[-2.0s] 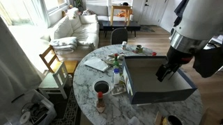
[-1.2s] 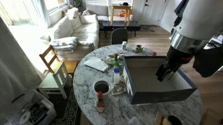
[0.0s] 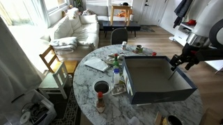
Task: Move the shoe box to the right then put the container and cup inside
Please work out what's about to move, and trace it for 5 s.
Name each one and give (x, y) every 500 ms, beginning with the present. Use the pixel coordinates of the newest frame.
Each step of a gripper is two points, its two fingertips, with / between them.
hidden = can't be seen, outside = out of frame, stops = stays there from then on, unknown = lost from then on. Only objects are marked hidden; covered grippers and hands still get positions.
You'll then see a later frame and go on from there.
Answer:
dark blue shoe box: (157, 80) (157, 80) (161, 77) (174, 72) (189, 66) (192, 67) (198, 70) (197, 72) (193, 77) (190, 82) (189, 84)
gripper: (186, 69)/(173, 70) (178, 73)/(173, 73) (178, 72)/(178, 72) (193, 64)/(192, 64) (214, 61)/(214, 61) (214, 63)/(213, 63) (222, 62)/(222, 62) (221, 63)/(221, 63) (213, 69)/(213, 69) (209, 73)/(208, 73) (211, 71)/(204, 71)

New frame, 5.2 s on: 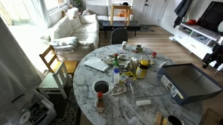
clear plastic container: (151, 89) (151, 89) (151, 89) (151, 89) (151, 89) (151, 89) (151, 89) (150, 90) (150, 88) (155, 83) (160, 77)
gripper: (215, 68)/(205, 68) (214, 67)/(204, 65) (205, 72)/(196, 71) (202, 72)/(194, 71) (176, 75)/(168, 74) (170, 78)/(162, 79) (167, 83)/(162, 83) (167, 86)/(161, 87) (165, 87)/(165, 87) (168, 86)/(167, 86) (171, 78)/(171, 78)

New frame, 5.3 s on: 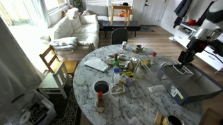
dark blue shoe box: (189, 84) (189, 84) (189, 84) (189, 84) (189, 84) (188, 84) (182, 86) (177, 87) (174, 88) stops
clear plastic container: (162, 74) (182, 60) (192, 55) (197, 59) (197, 65) (189, 73) (182, 78) (174, 80) (169, 80) (168, 82) (168, 82)
gripper: (178, 69)/(178, 69) (202, 56)/(202, 56) (212, 53)/(211, 52) (218, 54)/(217, 54) (218, 58)/(217, 58) (207, 65)/(206, 65) (199, 71)/(199, 71) (188, 71)/(188, 71) (184, 74)/(184, 74) (185, 73)/(181, 72) (188, 61)/(181, 58)

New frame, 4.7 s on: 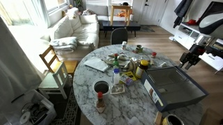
translucent cup with dark interior: (102, 89) (102, 89) (102, 89) (102, 89) (102, 89) (102, 89) (102, 89) (102, 89) (101, 88) (101, 86) (103, 78)
gripper: (186, 69)/(180, 68) (183, 56)/(177, 53) (173, 56)/(169, 54) (167, 56)/(164, 56) (141, 64)/(140, 68) (129, 69)/(129, 74) (124, 69)/(122, 75) (115, 75)/(110, 81) (110, 81)/(106, 85) (107, 81)/(107, 81) (106, 71)/(105, 72)

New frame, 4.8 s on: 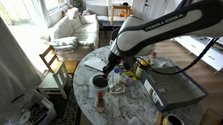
translucent cup with dark interior: (100, 84) (107, 69) (124, 63) (140, 61) (156, 59) (163, 66) (165, 71) (162, 74) (161, 76) (159, 76) (159, 77)
gripper: (105, 77)/(105, 77) (112, 60)/(112, 60) (132, 51)/(131, 52) (134, 49)/(134, 50) (163, 50)/(162, 50) (175, 59)/(175, 59) (173, 65)/(173, 65) (171, 72)/(170, 72) (168, 74)/(167, 74) (168, 74)/(164, 73) (173, 65)/(163, 63)

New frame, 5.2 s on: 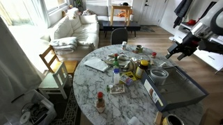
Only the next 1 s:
gripper: (178, 59)/(167, 58) (190, 46)/(181, 47) (201, 44)/(195, 46)

